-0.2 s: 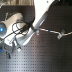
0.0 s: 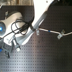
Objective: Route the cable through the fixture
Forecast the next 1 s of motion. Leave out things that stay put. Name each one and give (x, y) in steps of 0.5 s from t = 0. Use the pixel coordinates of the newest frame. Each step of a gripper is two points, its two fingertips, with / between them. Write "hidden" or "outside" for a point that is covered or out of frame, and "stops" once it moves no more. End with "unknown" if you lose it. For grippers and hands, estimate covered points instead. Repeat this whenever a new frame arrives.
white cable: (32, 30) (33, 29) (33, 28)
robot gripper: (16, 31)/(18, 30) (21, 32)/(23, 31) (23, 29)/(25, 29)

